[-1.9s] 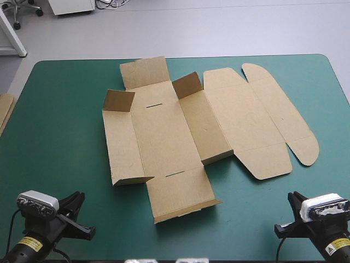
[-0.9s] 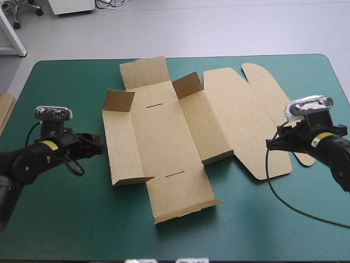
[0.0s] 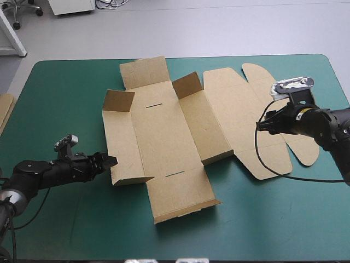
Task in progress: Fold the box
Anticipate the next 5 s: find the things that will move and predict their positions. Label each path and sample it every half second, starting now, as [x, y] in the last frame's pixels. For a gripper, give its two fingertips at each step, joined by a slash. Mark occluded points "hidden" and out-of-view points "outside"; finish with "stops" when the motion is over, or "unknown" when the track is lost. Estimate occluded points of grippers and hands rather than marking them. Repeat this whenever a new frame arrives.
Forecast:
brown cardboard box: [201, 134] [201, 134] [201, 134] [202, 134] [203, 134] [196, 140] [189, 146] [176, 145] [171, 145] [173, 143] [177, 142]
left gripper: [116, 161]/[112, 165] [123, 168]/[117, 176] [123, 167]/[120, 171] [123, 165]/[121, 168] [123, 161]/[122, 164] [113, 143]/[111, 146] [103, 125]/[101, 129] [104, 114]/[101, 117] [114, 120]/[110, 124] [132, 113]/[129, 116] [139, 107]/[137, 110]
right gripper: [267, 115]/[272, 111] [266, 115]/[271, 111] [265, 115]/[270, 111] [265, 115]/[270, 111] [265, 114]/[271, 111] [265, 114]/[270, 111] [264, 114]/[270, 111] [263, 113]/[268, 111] [262, 112]/[268, 109] [260, 108]/[266, 104] [268, 109]/[275, 106]

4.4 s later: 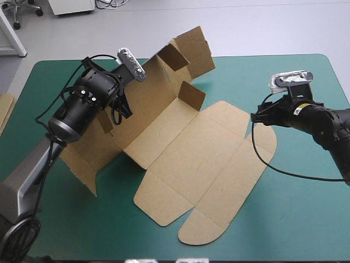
brown cardboard box: [173, 144] [176, 142] [183, 141] [198, 142] [203, 155] [206, 161] [207, 163] [212, 165] [216, 167] stops
left gripper: [131, 114]/[127, 117] [138, 108]/[136, 111] [145, 100]/[144, 104] [153, 89]/[152, 92] [164, 95]/[163, 99] [164, 101]/[164, 104] [163, 109]/[164, 112] [169, 113]/[170, 116] [175, 113]/[177, 116] [177, 114]/[179, 116] [179, 114]/[182, 117]
right gripper: [259, 107]/[265, 104] [267, 109]/[274, 106] [274, 111]/[281, 108] [277, 113]/[283, 110] [278, 114]/[284, 111] [279, 112]/[285, 109] [284, 88]/[291, 84] [279, 64]/[284, 61] [271, 56]/[274, 52] [271, 70]/[273, 67] [270, 85]/[271, 81]

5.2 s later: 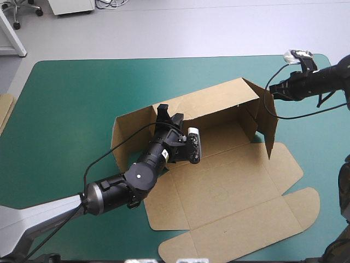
brown cardboard box: [218, 169] [217, 169] [217, 169] [217, 169] [217, 168] [218, 166] [218, 166] [216, 166] [213, 167] [212, 165] [213, 160]
left gripper: [180, 114]/[183, 117] [180, 114]/[183, 117] [180, 114]/[183, 117] [180, 114]/[183, 117] [180, 114]/[183, 117] [181, 114]/[183, 117] [181, 114]/[183, 117] [182, 113]/[184, 118] [190, 108]/[192, 120] [178, 102]/[182, 115] [146, 95]/[150, 104]
right gripper: [270, 91]/[271, 88] [262, 111]/[262, 107] [254, 127]/[254, 124] [248, 128]/[247, 124] [243, 125]/[242, 122] [242, 118]/[243, 114] [243, 109]/[251, 105] [240, 103]/[249, 100] [237, 104]/[242, 101] [239, 101]/[244, 99] [244, 97]/[249, 94]

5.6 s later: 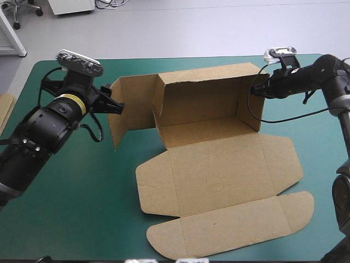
brown cardboard box: [214, 155] [221, 155] [222, 156] [219, 155] [216, 148] [215, 146] [215, 146] [214, 146] [213, 127] [212, 104] [209, 96]
left gripper: [107, 88]/[111, 91] [64, 95]/[69, 97] [56, 98]/[61, 100] [59, 98]/[63, 100] [61, 98]/[66, 101] [62, 99]/[67, 101] [63, 99]/[68, 101] [64, 99]/[69, 101] [64, 101]/[68, 104] [64, 104]/[67, 107] [83, 106]/[84, 109]
right gripper: [251, 91]/[255, 89] [256, 85]/[262, 84] [254, 88]/[259, 86] [249, 91]/[255, 89] [251, 85]/[259, 87] [259, 84]/[267, 88] [247, 94]/[258, 93] [243, 98]/[251, 96] [250, 81]/[257, 78] [258, 60]/[264, 58] [261, 49]/[266, 47]

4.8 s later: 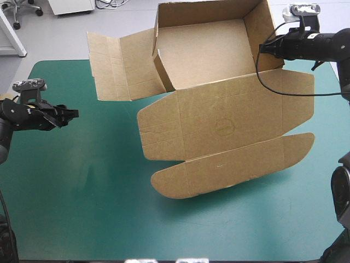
brown cardboard box: [212, 93] [207, 99] [210, 99] [213, 100] [218, 100] [222, 100] [221, 101] [217, 107] [212, 112] [205, 124] [195, 130]
left gripper: [64, 106]/[67, 108] [101, 106]/[102, 109] [118, 99]/[118, 102] [134, 91]/[134, 94] [143, 64]/[144, 67] [146, 50]/[147, 54] [147, 44]/[148, 49] [156, 53]/[156, 57] [164, 62]/[164, 66] [158, 67]/[156, 72] [154, 75]/[144, 80]
right gripper: [262, 50]/[267, 48] [260, 48]/[265, 47] [260, 49]/[265, 47] [260, 49]/[265, 48] [261, 50]/[266, 48] [260, 50]/[265, 48] [259, 51]/[264, 49] [253, 55]/[258, 53] [248, 58]/[253, 57] [238, 66]/[243, 64] [230, 74]/[235, 72]

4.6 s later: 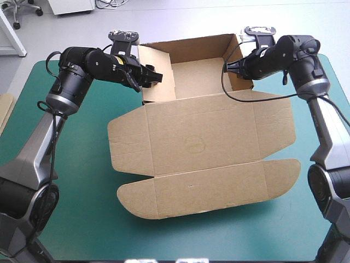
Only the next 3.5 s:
brown cardboard box: [203, 128] [192, 131] [194, 131] [187, 136] [192, 140] [190, 141] [188, 142] [188, 143]
left gripper: [154, 67]/[152, 73] [154, 78]/[141, 83] [154, 81]/[142, 84] [150, 82]/[144, 84] [153, 88]/[148, 89] [154, 89]/[148, 90] stops
right gripper: [235, 68]/[240, 67] [228, 76]/[234, 74] [228, 78]/[233, 77] [227, 86]/[233, 85] [229, 89]/[234, 88] [227, 91]/[236, 90] [226, 93]/[239, 92] [225, 94]/[240, 93]

